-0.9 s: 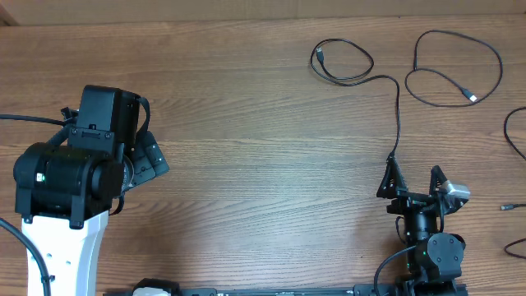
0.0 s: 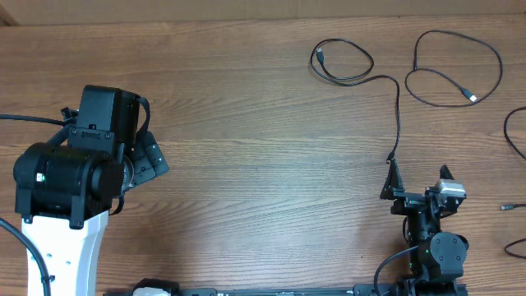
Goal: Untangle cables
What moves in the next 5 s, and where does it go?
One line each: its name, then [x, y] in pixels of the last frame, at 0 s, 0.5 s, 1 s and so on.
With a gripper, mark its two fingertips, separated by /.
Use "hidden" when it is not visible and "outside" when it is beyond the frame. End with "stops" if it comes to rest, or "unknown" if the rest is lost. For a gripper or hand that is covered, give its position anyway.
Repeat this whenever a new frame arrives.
robot's left gripper: [94, 182]/[147, 157] [94, 182]/[147, 157] [94, 182]/[147, 157] [92, 184]/[145, 159] [52, 247]/[108, 214] outside/[87, 266] outside/[87, 265] outside outside stops

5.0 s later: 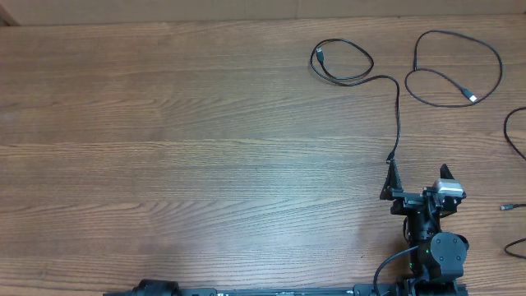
robot's left gripper: outside outside [69, 214]/[114, 199] [125, 167]/[171, 163] [142, 169]/[185, 167] [145, 173]/[189, 173] [145, 173]/[190, 173] [145, 173]/[190, 173] [136, 174]/[181, 172] stops

